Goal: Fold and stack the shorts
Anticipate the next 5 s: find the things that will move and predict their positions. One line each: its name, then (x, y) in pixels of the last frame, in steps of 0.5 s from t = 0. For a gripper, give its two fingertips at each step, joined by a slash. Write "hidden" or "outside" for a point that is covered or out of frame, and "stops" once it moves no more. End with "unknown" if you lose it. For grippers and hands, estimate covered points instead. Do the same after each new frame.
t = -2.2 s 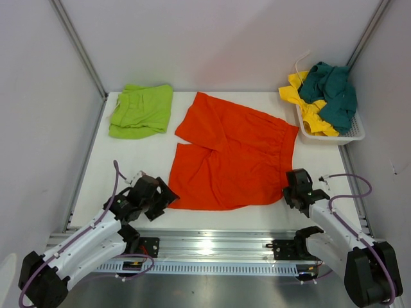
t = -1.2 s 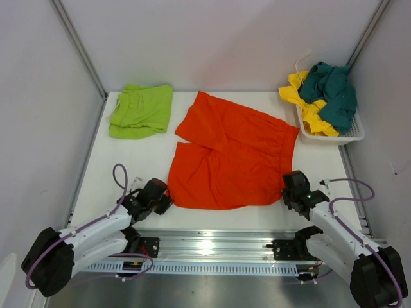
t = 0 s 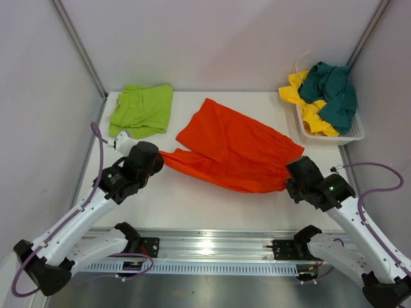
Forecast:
orange shorts: (234, 150) (231, 144) (234, 139) (235, 137) (236, 136) (236, 132) (236, 131) (237, 128) (238, 124) (239, 126) (241, 130)
robot's left gripper: (159, 156)/(159, 156) (160, 129)/(160, 129) (170, 109)/(170, 109) (182, 101)/(182, 101) (188, 89)/(188, 89) (195, 88)/(195, 88) (196, 84)/(196, 84) (188, 81)/(188, 81) (193, 73)/(193, 73) (201, 76)/(201, 76) (195, 84)/(199, 81)
robot's right gripper: (288, 186)/(288, 186) (290, 174)/(290, 174) (292, 164)/(292, 164) (291, 161)/(291, 161) (293, 155)/(293, 155) (293, 153)/(293, 153) (295, 148)/(295, 148) (299, 141)/(299, 141) (298, 141)/(298, 141) (299, 143)/(299, 143) (301, 138)/(298, 147)

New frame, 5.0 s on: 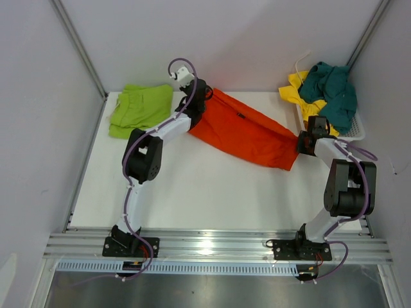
orange shorts: (241, 130) (242, 130) (242, 130) (242, 130) (242, 130) (241, 132) (239, 141) (238, 151) stops
robot's left gripper: (196, 84)/(199, 81) (183, 86)/(199, 74) (177, 85)/(197, 77) (212, 112)/(232, 115) (215, 117)/(234, 123) (209, 115)/(230, 120) (201, 119)/(221, 124) (199, 134)/(218, 136) (215, 152)/(235, 157) (223, 156)/(240, 163) (223, 170)/(239, 177)
robot's right gripper: (301, 138)/(298, 146) (307, 127)/(305, 142) (303, 138)/(310, 153) (287, 154)/(294, 167) (286, 150)/(292, 163) (286, 156)/(286, 156) (287, 168)/(287, 168) (287, 170)/(287, 170) (291, 166)/(291, 166) (291, 166)/(291, 166) (289, 159)/(289, 159)

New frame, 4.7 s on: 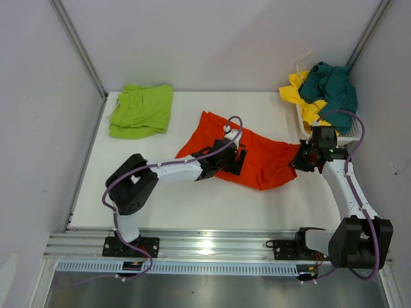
orange shorts: (236, 153) (235, 153) (234, 157) (235, 163) (232, 164) (224, 164) (216, 164) (212, 165) (208, 166) stops
robot's left gripper: (224, 159)/(241, 166) (224, 169)/(239, 176) (233, 180)/(250, 187) (215, 167)/(235, 171) (175, 180)/(193, 179) (183, 178)/(196, 177) (183, 181)/(195, 180) (183, 182)/(194, 181) (183, 183)/(194, 182) (183, 184)/(194, 183) (170, 191)/(188, 190)
robot's right gripper: (291, 165)/(291, 165) (288, 157)/(288, 157) (283, 153)/(283, 153) (284, 155)/(284, 155) (279, 157)/(279, 157) (261, 152)/(261, 152) (223, 154)/(223, 154) (203, 158)/(203, 158) (198, 166)/(198, 166) (191, 166)/(197, 162) (184, 159)/(195, 154)

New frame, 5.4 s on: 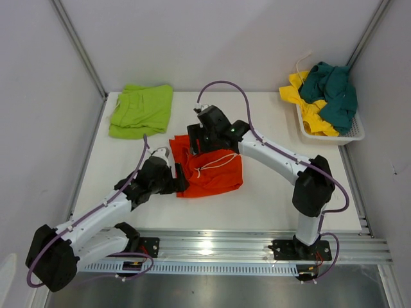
robot's left gripper: (169, 186)/(188, 184) (178, 173)/(197, 170) (183, 171)/(198, 169) (185, 173)/(196, 172) (185, 177)/(195, 176) (185, 177)/(196, 176) (184, 174)/(195, 173) (175, 174)/(187, 172) (166, 175)/(185, 172) (167, 179)/(185, 174) (172, 175)/(189, 169)
robot's right gripper: (191, 152)/(206, 148) (203, 154)/(216, 152) (207, 149)/(209, 149) (197, 146)/(197, 146) (178, 146)/(178, 146) (198, 139)/(200, 139) (196, 146)/(197, 146) (189, 155)/(190, 155) (192, 140)/(199, 141) (220, 146)/(230, 148) (228, 146)/(240, 149)

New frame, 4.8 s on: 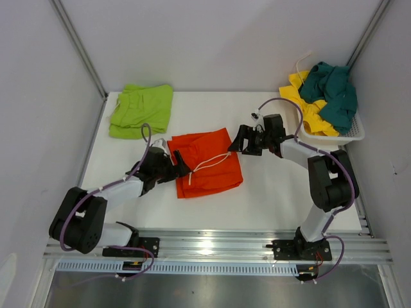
robot's left gripper: (173, 175)/(189, 170) (164, 176)/(181, 170) (166, 181)/(183, 174) (171, 171)/(187, 165) (181, 164)/(194, 158) (185, 164)/(190, 162) (176, 174)/(190, 166) (168, 187)/(183, 180) (166, 187)/(181, 180) (168, 189)/(183, 181) (185, 196)/(199, 189)
robot's right gripper: (228, 150)/(241, 152) (225, 142)/(236, 145) (224, 143)/(232, 145) (227, 154)/(236, 157) (227, 160)/(235, 162) (230, 162)/(232, 162) (230, 166)/(240, 170) (234, 182)/(247, 189) (233, 173)/(246, 182) (228, 185)/(228, 185) (222, 175)/(222, 175)

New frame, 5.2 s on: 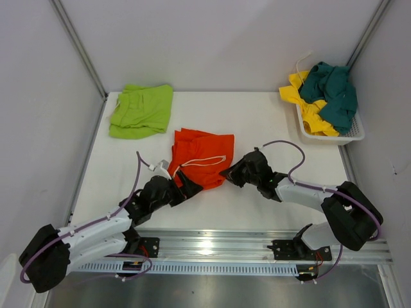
orange shorts: (202, 160) (202, 160) (202, 160) (202, 161) (202, 162) (204, 163) (205, 163) (208, 165) (213, 168) (217, 172) (216, 178)
robot's left gripper: (188, 195)/(202, 187) (192, 193)/(203, 180) (197, 193)/(207, 179) (200, 192)/(207, 177) (200, 192)/(204, 176) (199, 186)/(202, 170) (197, 186)/(201, 170) (196, 187)/(199, 171) (192, 184)/(194, 171) (192, 182)/(195, 171) (194, 177)/(195, 176)
robot's right gripper: (220, 173)/(220, 173) (220, 173)/(220, 173) (218, 173)/(218, 173) (217, 174)/(217, 174) (218, 176)/(218, 176) (220, 173)/(220, 173) (222, 176)/(222, 176) (225, 179)/(225, 179) (231, 189)/(231, 189) (227, 196)/(227, 196) (212, 207)/(216, 211)

